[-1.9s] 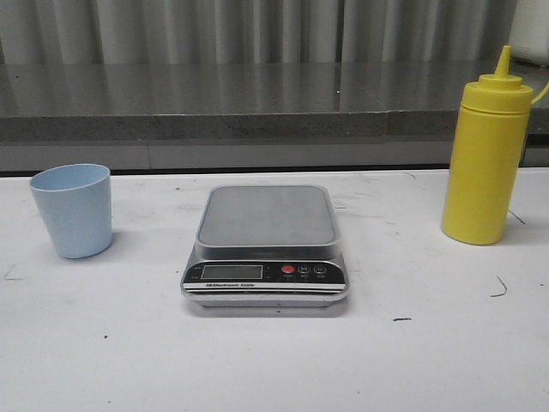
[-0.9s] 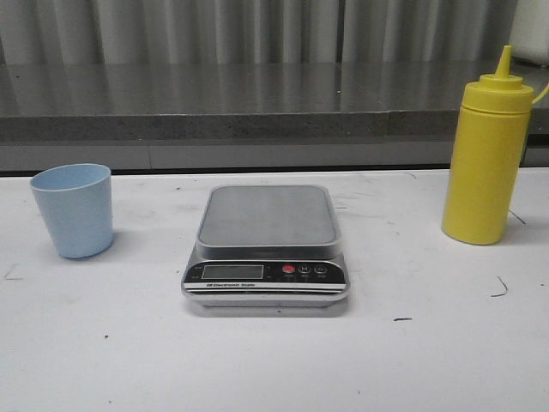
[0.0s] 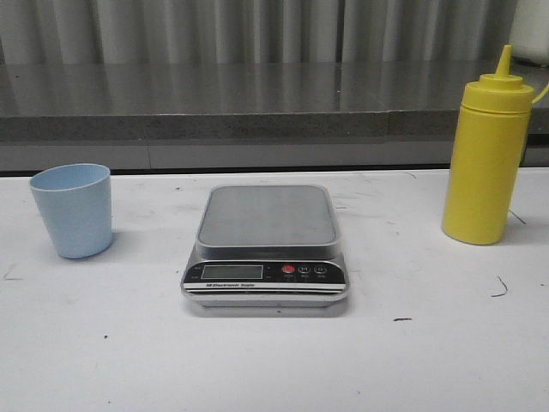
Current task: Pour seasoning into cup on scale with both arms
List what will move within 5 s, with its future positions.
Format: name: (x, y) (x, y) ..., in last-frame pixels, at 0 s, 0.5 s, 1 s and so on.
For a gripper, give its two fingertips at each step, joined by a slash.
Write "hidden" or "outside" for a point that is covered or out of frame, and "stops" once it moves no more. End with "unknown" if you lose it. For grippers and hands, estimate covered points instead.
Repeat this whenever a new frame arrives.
light blue cup: (75, 210) (75, 210) (75, 210) (80, 206) (86, 202) (118, 185) (215, 148) (242, 163) (263, 174) stops
robot's left gripper: outside outside outside (8, 174)/(55, 174) (35, 192)/(56, 192) (82, 165)/(84, 165) (233, 113)/(235, 113) (238, 150)/(240, 150) (223, 151)/(250, 154) (195, 58)/(231, 58) outside

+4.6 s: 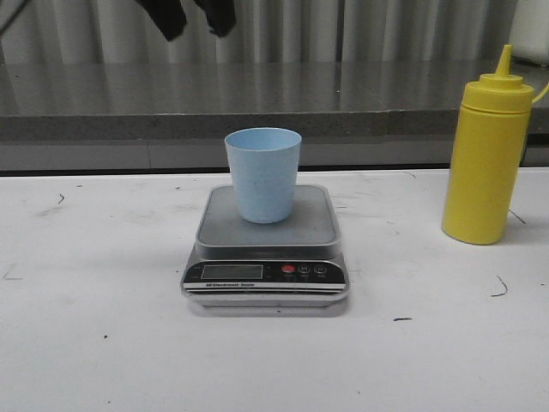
yellow squeeze bottle: (487, 154) (487, 154) (487, 154) (487, 154) (487, 154) (487, 154) (487, 154) (487, 154) (488, 153) (475, 80) (418, 65)
robot's left gripper: (179, 22)/(214, 21) outside outside outside stops
robot's right gripper: outside outside outside outside outside outside (476, 149)/(538, 145) (455, 149)/(512, 148) (453, 157)/(497, 156) (451, 98)/(490, 77) (409, 96)/(413, 53)

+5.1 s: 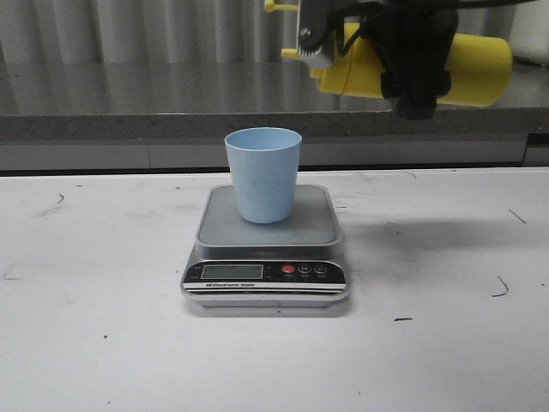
yellow squeeze bottle: (407, 65) (384, 52) (371, 47) (399, 34) (476, 31) (519, 74) (505, 111) (485, 143) (483, 150) stops
robot's right gripper: (403, 99)/(401, 55) (386, 66)/(366, 24) (377, 65)/(357, 23) (379, 90)/(380, 44) (458, 21)/outside (502, 101)/(546, 91) (466, 125)/(505, 121) (447, 153)/(483, 150) (440, 154)/(484, 149) (476, 140)/(528, 132) outside

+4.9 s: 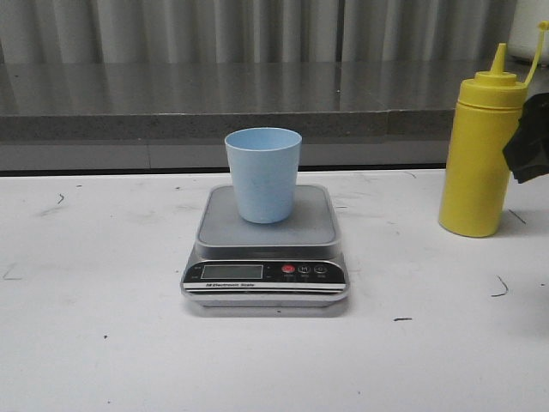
robot's right gripper: (526, 149)/outside outside outside stops

